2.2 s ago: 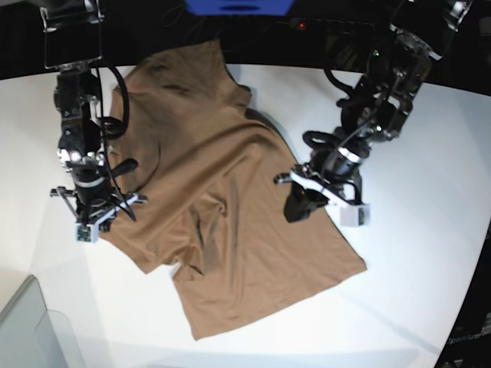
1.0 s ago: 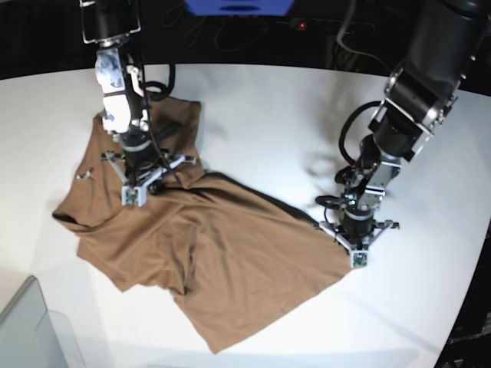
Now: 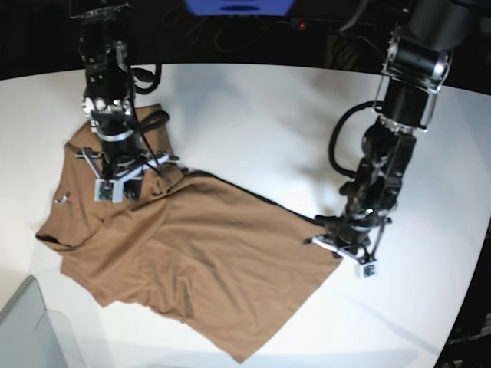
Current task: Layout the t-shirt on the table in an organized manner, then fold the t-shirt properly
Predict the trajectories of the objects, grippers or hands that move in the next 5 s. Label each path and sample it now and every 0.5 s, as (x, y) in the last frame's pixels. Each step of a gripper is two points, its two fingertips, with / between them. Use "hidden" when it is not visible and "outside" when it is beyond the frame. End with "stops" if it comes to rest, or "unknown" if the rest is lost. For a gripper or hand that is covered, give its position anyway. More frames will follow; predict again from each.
brown t-shirt: (185, 244) (188, 244) (216, 245) (235, 238) (238, 233) (241, 228) (241, 228) (241, 227) (242, 228) (247, 226) (249, 233)
robot's left gripper: (334, 254)/(334, 254) (315, 253)/(315, 253) (351, 223)/(351, 223) (375, 191)/(375, 191) (377, 182)/(377, 182) (426, 161)/(408, 170) (393, 154)/(371, 158) (390, 150)/(369, 153) (385, 157)/(376, 159) (377, 145)/(376, 145) (393, 190)/(392, 190)
robot's right gripper: (138, 197)/(137, 196) (147, 157)/(146, 157) (137, 173)/(136, 173) (139, 166)/(138, 166) (138, 166)/(137, 166) (162, 138)/(148, 141) (143, 134)/(117, 136) (135, 119)/(110, 119) (141, 122)/(116, 122) (131, 134)/(130, 134) (113, 170)/(112, 170)

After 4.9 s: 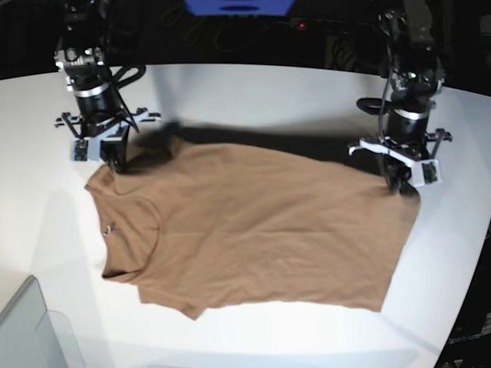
brown t-shirt: (251, 228) (244, 251) (244, 270) (258, 270) (263, 239) (259, 257) (261, 257) stops
robot's left gripper: (390, 182)/(389, 182) (409, 249)/(408, 250) (439, 341)/(438, 342) (488, 345)/(487, 346) (407, 322)/(406, 322) (383, 345)/(363, 349) (389, 297)/(351, 297) (432, 197)/(399, 207) (436, 180)/(405, 191) (433, 191)/(409, 200) (413, 203)/(413, 203)
robot's right gripper: (122, 163)/(120, 163) (74, 211)/(72, 211) (37, 280)/(36, 279) (45, 332)/(43, 332) (128, 334)/(127, 333) (149, 356)/(134, 349) (145, 288)/(119, 280) (124, 207)/(100, 198) (130, 169)/(107, 162) (154, 181)/(129, 176) (140, 191)/(139, 191)

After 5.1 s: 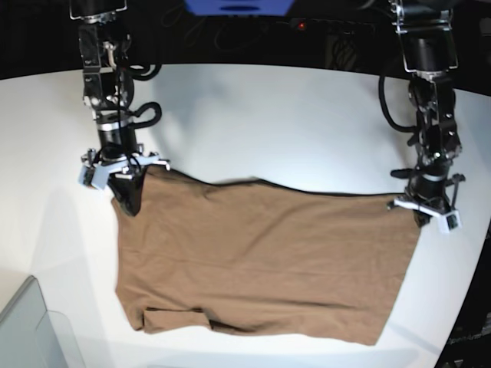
brown t-shirt: (263, 257) (263, 257) (263, 257) (263, 257) (260, 264) (256, 275) (250, 289) (241, 314) (244, 331) (236, 353) (236, 309)
robot's left gripper: (417, 221)/(417, 222) (420, 232)/(412, 234) (444, 198)/(413, 211) (416, 205)/(395, 211) (404, 207)/(403, 208) (405, 222)/(404, 222) (413, 286)/(412, 286) (423, 358)/(422, 358) outside outside (396, 346)/(395, 347)
robot's right gripper: (136, 209)/(135, 209) (139, 208)/(127, 206) (151, 193)/(123, 189) (152, 185)/(125, 181) (162, 182)/(137, 177) (153, 181)/(150, 180) (95, 271)/(92, 270) (63, 324)/(60, 322) outside outside (79, 326)/(76, 325)

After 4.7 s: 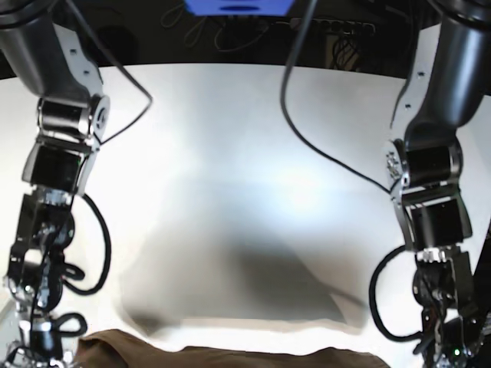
brown t-shirt: (230, 363) (240, 273) (245, 233) (245, 219) stops
robot's left gripper: outside (390, 271)/(389, 272) (396, 169)/(395, 170) (393, 159)/(392, 159) (391, 159)/(390, 159) (388, 159)/(387, 160) (388, 159)/(387, 159) (387, 159)/(387, 160) (387, 160)/(386, 160) (387, 163)/(386, 163) (385, 165)/(384, 166)
robot's right gripper: outside (92, 258)/(89, 257) (108, 160)/(105, 159) (115, 142)/(93, 139) (108, 97)/(87, 92) (132, 134)/(111, 132) (159, 180)/(134, 191) (132, 228)/(102, 234) (148, 158)/(121, 159) (149, 162)/(123, 163) (133, 157)/(132, 157)

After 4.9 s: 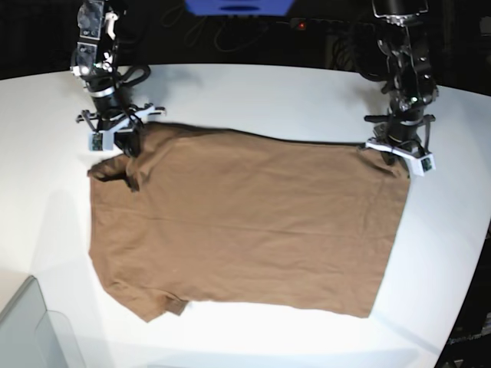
brown t-shirt: (245, 220) (241, 218) (238, 216) (238, 212) (238, 207) (238, 206) (238, 206) (238, 206) (238, 207) (238, 215) (239, 226)
robot's left gripper: (386, 162)/(385, 163) (384, 168)/(383, 168) (381, 161)/(380, 161) (381, 136)/(379, 137) (402, 121)/(387, 128) (407, 113)/(391, 120) (422, 116)/(406, 124) (414, 122)/(400, 130) (403, 128)/(402, 129) (412, 149)/(411, 149) (417, 188)/(416, 188)
robot's right gripper: (137, 154)/(135, 154) (107, 156)/(106, 156) (133, 129)/(132, 129) (105, 107)/(91, 102) (129, 92)/(112, 90) (125, 102)/(100, 102) (145, 86)/(119, 88) (139, 91)/(126, 92) (133, 91)/(131, 91) (125, 121)/(124, 121) (120, 169)/(119, 170)

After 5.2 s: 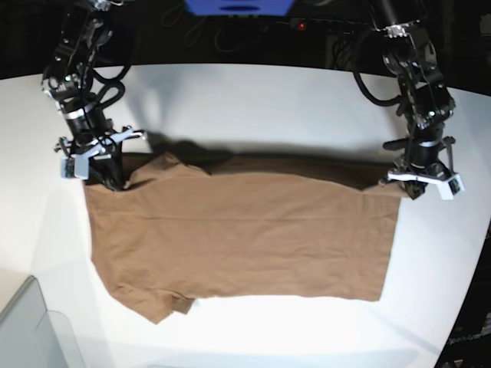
brown t-shirt: (239, 231) (242, 234) (242, 237) (242, 238) (242, 238) (236, 232) (234, 230) (234, 230) (235, 229) (241, 217) (242, 215)
robot's left gripper: (412, 196)/(411, 196) (413, 214)/(413, 215) (409, 223)/(409, 224) (411, 218)/(402, 224) (415, 191)/(394, 206) (414, 177)/(399, 187) (407, 153)/(397, 160) (410, 176)/(388, 193) (378, 190)/(374, 192) (386, 162)/(384, 163) (388, 161)/(386, 161)
robot's right gripper: (119, 184)/(117, 184) (126, 214)/(125, 214) (125, 228)/(123, 228) (134, 228)/(125, 228) (112, 194)/(96, 193) (101, 164)/(85, 164) (101, 145)/(85, 146) (104, 151)/(87, 151) (103, 151)/(87, 151) (81, 142)/(75, 142) (104, 157)/(80, 158)

